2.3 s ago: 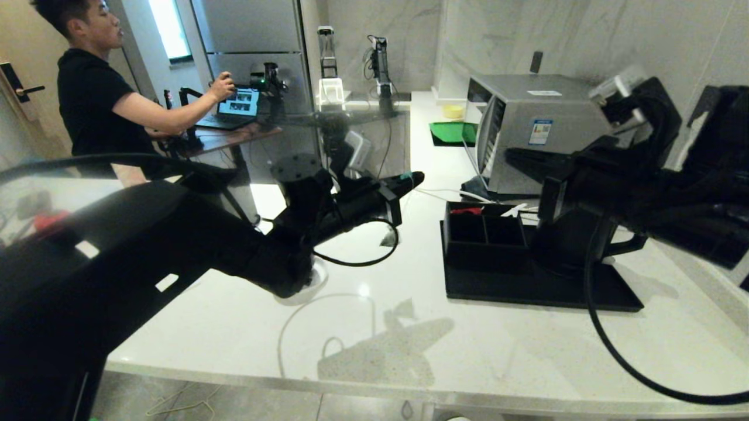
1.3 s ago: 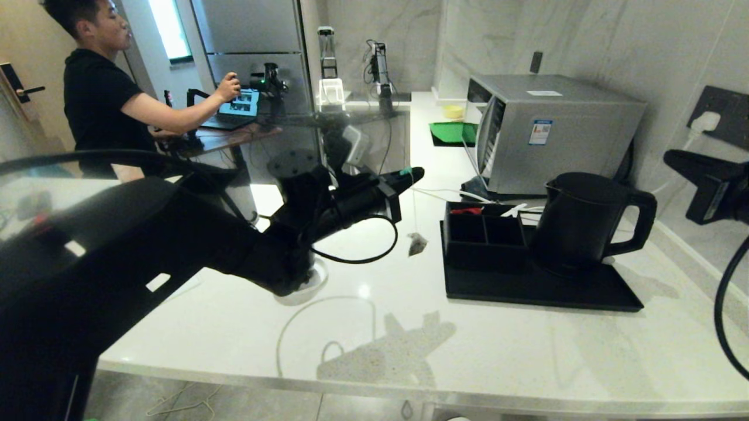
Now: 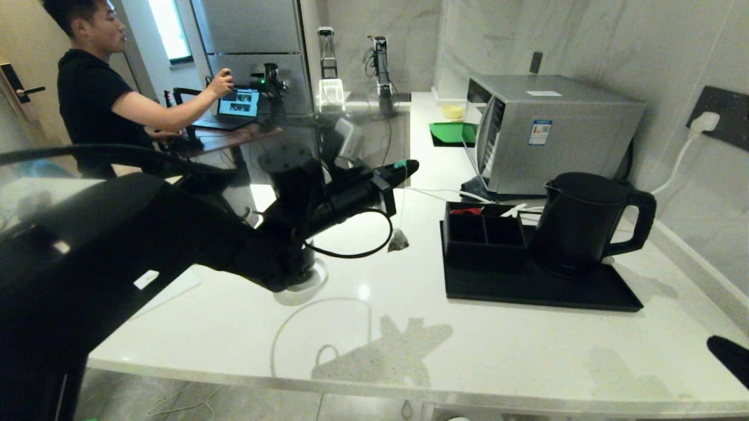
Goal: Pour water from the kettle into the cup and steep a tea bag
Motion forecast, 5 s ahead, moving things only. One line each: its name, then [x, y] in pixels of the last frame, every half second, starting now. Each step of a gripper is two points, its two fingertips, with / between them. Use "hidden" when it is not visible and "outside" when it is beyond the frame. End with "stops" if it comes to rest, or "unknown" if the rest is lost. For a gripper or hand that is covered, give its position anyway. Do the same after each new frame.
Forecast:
tea bag: [398, 241] [410, 235] [419, 230] [407, 234] [396, 239] [392, 227] [389, 215] [345, 200] [309, 193] [294, 190] [264, 196]
robot's left gripper: [419, 161]/[420, 162] [419, 160]/[420, 161] [421, 161]/[422, 162] [422, 161]/[423, 162] [415, 161]/[416, 162] [409, 159]/[410, 159] [392, 142]/[393, 143] [352, 113]/[352, 113] [313, 106]/[314, 106] [289, 116]/[290, 117] [258, 111]/[259, 111]
robot's right gripper: [697, 332]/[699, 331] outside outside outside outside outside stops

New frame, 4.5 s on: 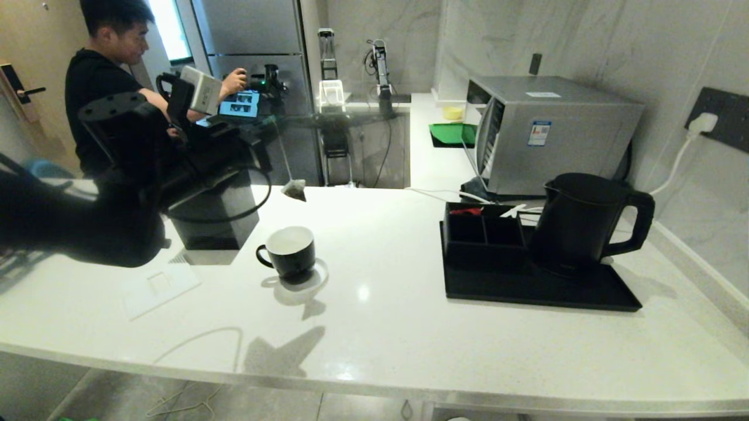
tea bag: [294, 189] [262, 196] [260, 220] [264, 219] [259, 240] [276, 236] [289, 228] [291, 235] [292, 241] [293, 244] [292, 232]
robot's left gripper: [288, 117]/[289, 117] [257, 112]/[257, 112] [252, 141]/[253, 142] [254, 154]/[255, 154] [258, 168]/[259, 168] [266, 168]/[267, 168] [277, 172]/[278, 173] [284, 183]/[285, 184] [291, 197]/[292, 197] [294, 188]/[295, 188] [291, 170]/[291, 170]

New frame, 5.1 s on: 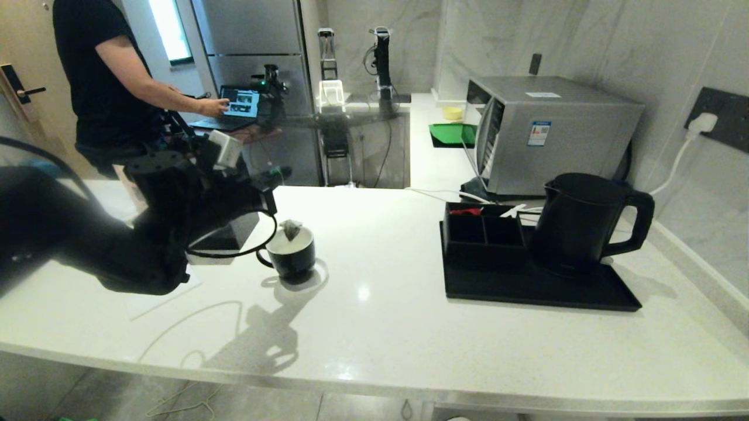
tea bag: [291, 230] [294, 222] [294, 222] [295, 237] [297, 243] hidden [295, 244] [292, 231] [291, 228] [292, 236] [294, 246]
robot's left gripper: [290, 168]/[291, 169] [288, 155]/[289, 155] [288, 156]/[289, 156] [292, 175]/[293, 175] [296, 186]/[297, 187] [301, 198]/[301, 198] [297, 185]/[298, 185] [290, 167]/[291, 168] [287, 160]/[288, 160] [290, 171]/[290, 172] [296, 190]/[297, 191]

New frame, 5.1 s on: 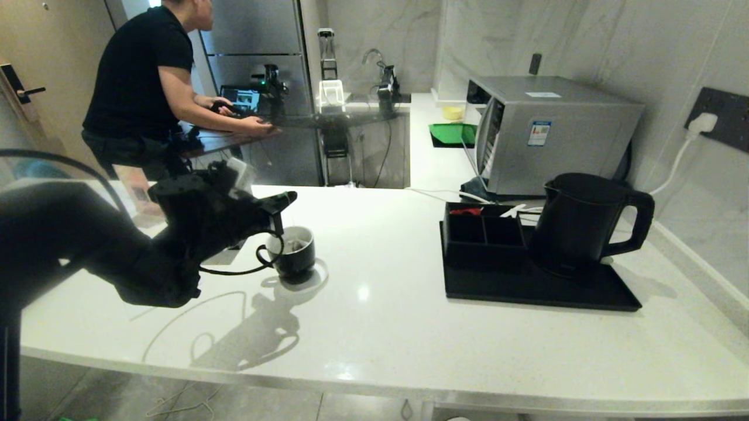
tea bag: [294, 248] hidden [295, 239] [284, 222] [243, 196] [203, 179] [174, 169] [143, 155] [130, 129] [133, 125] [164, 150]
robot's left gripper: [297, 193]/[298, 193] [299, 198]/[300, 199] [294, 182]/[295, 182] [280, 152]/[281, 152] [234, 114]/[235, 114] [180, 85]/[182, 86] [146, 74]/[147, 75] [114, 59]/[115, 59] [95, 35]/[96, 36] [105, 42]/[107, 42] [140, 83]/[142, 83]

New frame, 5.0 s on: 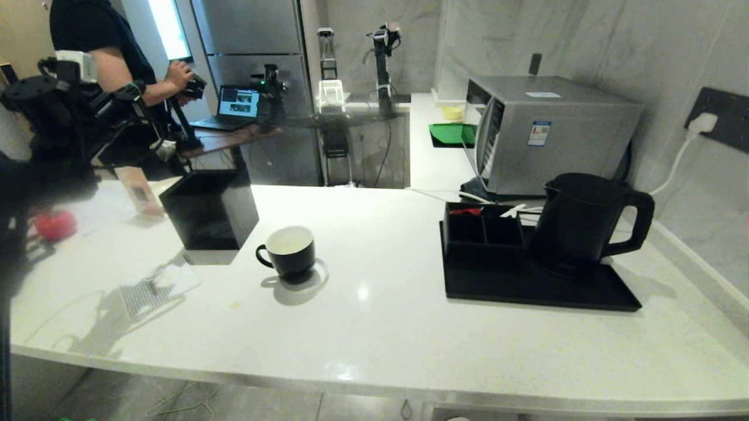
tea bag: [164, 150] [182, 168] [194, 172] [202, 177] [218, 180] [213, 181] [208, 183] [208, 182] [209, 175] [199, 177] hidden
robot's left gripper: [140, 83]/[142, 83] [164, 108]/[165, 108] [177, 115]/[178, 115] [183, 119]/[184, 119] [174, 122]/[198, 124] [164, 123]/[201, 125] [157, 129]/[199, 130] [148, 131]/[193, 128] [140, 121]/[185, 114] [135, 127]/[180, 117] [136, 135]/[180, 124]

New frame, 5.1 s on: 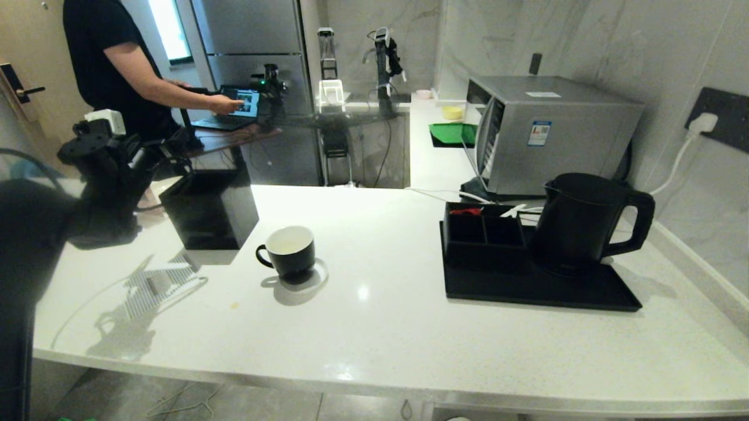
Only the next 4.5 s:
robot's left gripper: [139, 137]/[184, 127] [142, 127]/[188, 124] [142, 116]/[178, 114] [153, 106]/[155, 106] [136, 131]/[137, 131] [137, 227]/[138, 226] [111, 332]/[113, 332] outside outside outside

